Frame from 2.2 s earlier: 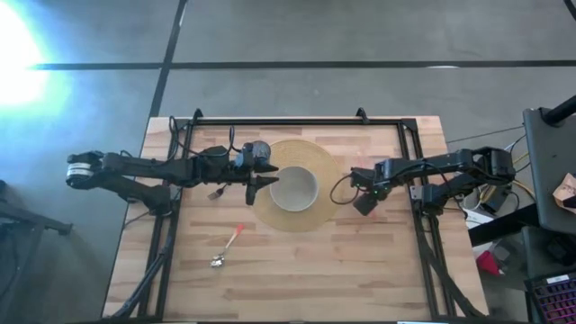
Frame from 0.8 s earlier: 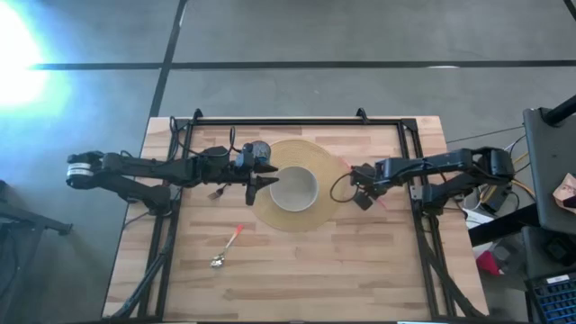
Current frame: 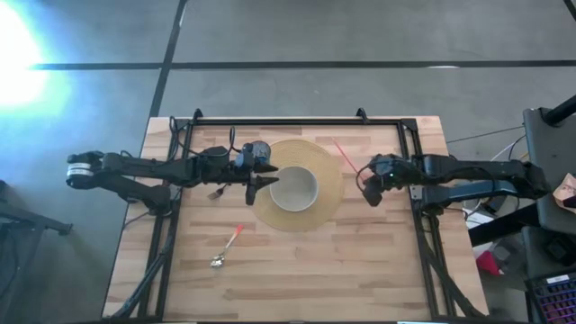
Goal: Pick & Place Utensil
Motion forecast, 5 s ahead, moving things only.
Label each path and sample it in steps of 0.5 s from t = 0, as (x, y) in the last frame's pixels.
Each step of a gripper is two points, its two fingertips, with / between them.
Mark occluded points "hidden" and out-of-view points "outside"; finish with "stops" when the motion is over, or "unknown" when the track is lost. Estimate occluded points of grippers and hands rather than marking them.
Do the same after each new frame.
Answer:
pink straw: (351, 165) (332, 171) (321, 181) (310, 186) (302, 186) (291, 183) (290, 182) (290, 182) (290, 181) (288, 174) (276, 154)
robot's left gripper: (278, 168)/(279, 177) (278, 166)/(279, 175) (278, 166)/(280, 175) (285, 169)/(285, 179) (289, 170)/(289, 180) (289, 171)/(288, 181) (289, 172)/(288, 180) (289, 177)/(289, 177) (289, 176)/(289, 176) (288, 167)/(288, 167) (274, 144)/(274, 144)
robot's right gripper: (363, 183)/(363, 183) (340, 185)/(340, 185) (327, 191)/(327, 191) (311, 194)/(311, 194) (303, 193)/(303, 193) (294, 190)/(294, 190) (293, 189)/(293, 189) (293, 189)/(293, 189) (294, 192)/(295, 188) (303, 194)/(304, 184) (318, 192)/(318, 183)

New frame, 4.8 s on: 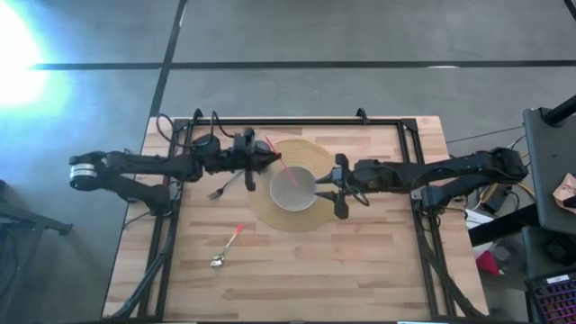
pink straw: (282, 161) (264, 141) (255, 134) (249, 131) (253, 135) (252, 135) (252, 136) (252, 137) (252, 137) (254, 139) (260, 143)
robot's left gripper: (280, 153)/(280, 153) (261, 131)/(261, 131) (246, 122)/(246, 122) (250, 127)/(250, 127) (254, 131)/(254, 131) (254, 130)/(254, 130) (252, 130)/(252, 130) (253, 131)/(253, 131) (251, 130)/(255, 132) (251, 131)/(258, 135) (256, 139)/(262, 143)

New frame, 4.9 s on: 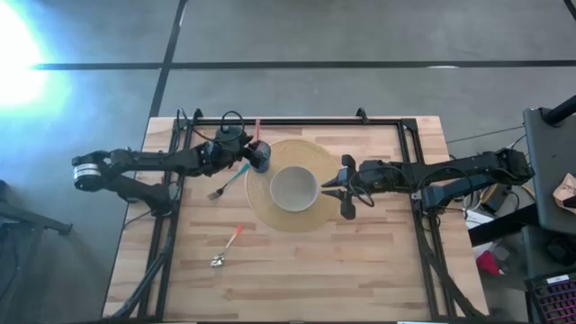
pink straw: (256, 142) (274, 148) stops
robot's left gripper: (254, 137)/(260, 141) (256, 143)/(262, 147) (246, 136)/(252, 140) (232, 146)/(237, 152) (224, 168)/(229, 175) (222, 182)/(226, 188) (225, 185)/(229, 191) (226, 182)/(230, 188) (227, 181)/(231, 187) (225, 183)/(229, 188) (225, 186)/(226, 186)

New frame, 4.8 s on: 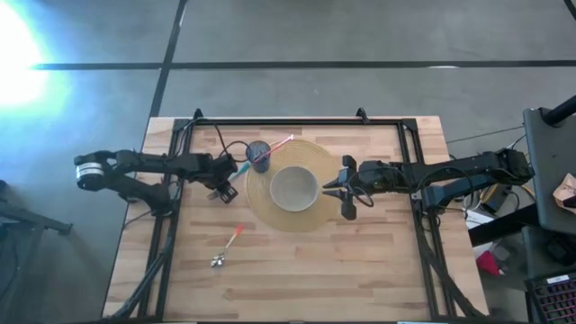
fork with teal handle: (229, 182) (228, 182) (226, 178) (224, 167) (225, 148) (239, 154) (253, 161) (269, 166) (286, 171) (296, 174) (297, 173)
robot's left gripper: (224, 184)/(227, 188) (225, 186)/(226, 186) (224, 185)/(224, 185) (223, 172)/(223, 172) (222, 145)/(222, 145) (239, 146)/(239, 146) (256, 162)/(256, 162) (277, 172)/(277, 172) (292, 175)/(293, 175) stops
robot's right gripper: (323, 192)/(323, 188) (323, 193)/(323, 188) (323, 192)/(323, 188) (323, 192)/(323, 188) (323, 192)/(323, 188) (323, 192)/(323, 189) (323, 192)/(323, 188) (319, 198)/(319, 194) (317, 198)/(317, 193) (317, 173)/(321, 162) (316, 170)/(321, 157)

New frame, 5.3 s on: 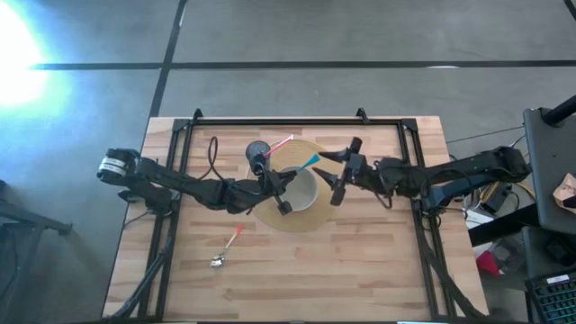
fork with teal handle: (297, 173) (297, 173) (299, 170) (299, 171) (304, 170) (327, 163) (334, 149) (321, 157) (313, 162) (307, 167) (305, 172)
robot's left gripper: (296, 172)/(296, 172) (295, 172)/(296, 172) (295, 172)/(295, 172) (295, 172)/(295, 173) (292, 171)/(296, 178) (282, 171)/(287, 180) (278, 172)/(282, 181) stops
robot's right gripper: (314, 167)/(319, 154) (310, 160)/(316, 148) (312, 154)/(314, 152) (311, 157)/(311, 157) (312, 161)/(312, 161) (331, 158)/(331, 158) (343, 139)/(343, 139) (329, 137)/(329, 137) (318, 140)/(318, 140) (310, 146)/(310, 146) (307, 150)/(307, 150)

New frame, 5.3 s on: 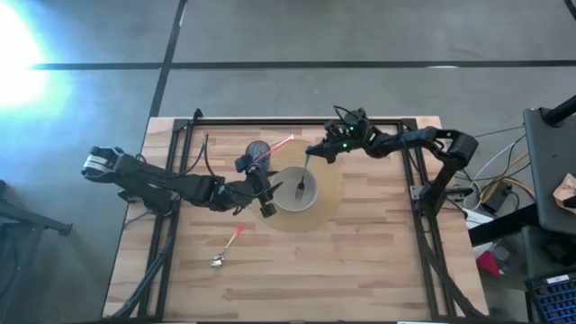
fork with teal handle: (304, 175) (303, 176) (304, 176) (305, 177) (305, 179) (296, 181) stops
robot's left gripper: (278, 172)/(282, 181) (278, 172)/(282, 181) (278, 172)/(282, 181) (278, 172)/(282, 181) (278, 172)/(282, 181) (278, 173)/(282, 182) (277, 179)/(281, 189) (260, 193)/(263, 202) (242, 215)/(247, 222) (231, 225)/(237, 230) (234, 242)/(240, 247)
robot's right gripper: (305, 152)/(305, 152) (304, 153)/(304, 153) (305, 154)/(305, 154) (305, 155)/(305, 155) (306, 156)/(306, 153) (308, 154)/(310, 150) (318, 151)/(319, 146) (329, 166)/(328, 160) (330, 171)/(328, 165) (330, 174)/(329, 169) (330, 174)/(329, 169)

